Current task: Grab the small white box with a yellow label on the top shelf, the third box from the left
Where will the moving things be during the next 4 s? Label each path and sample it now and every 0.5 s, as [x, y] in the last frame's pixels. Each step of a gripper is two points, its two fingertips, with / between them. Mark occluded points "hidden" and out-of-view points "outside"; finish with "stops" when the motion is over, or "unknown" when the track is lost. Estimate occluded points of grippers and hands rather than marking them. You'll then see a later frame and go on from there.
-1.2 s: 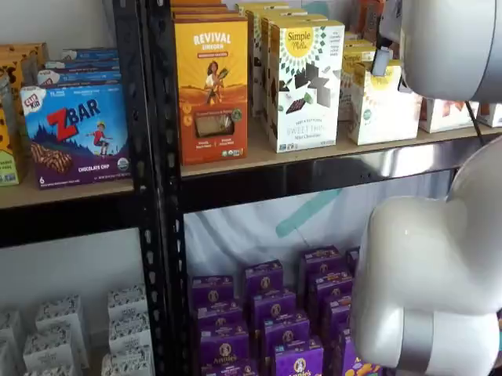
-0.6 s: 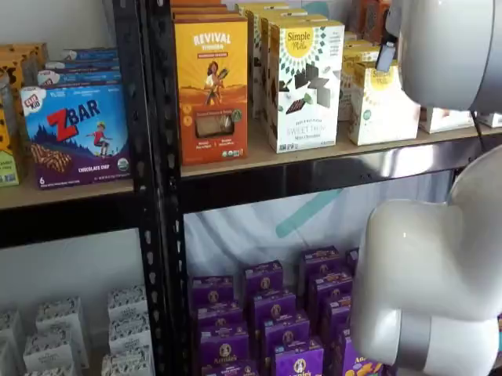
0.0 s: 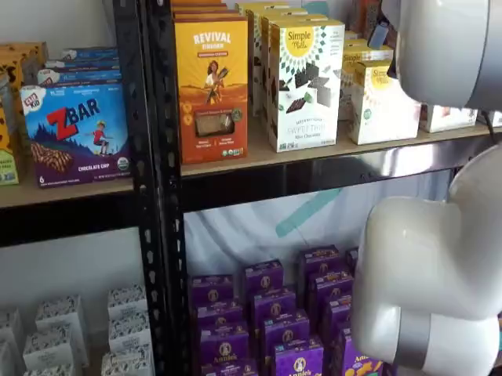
robot gripper: [374, 48]/[393, 77] [370, 57]/[390, 85] [374, 61]/[393, 89] [377, 64]/[397, 93] [379, 67]/[399, 96] [379, 70]/[395, 96] [380, 72]/[393, 96] [382, 71]/[393, 95] [385, 70]/[394, 93]

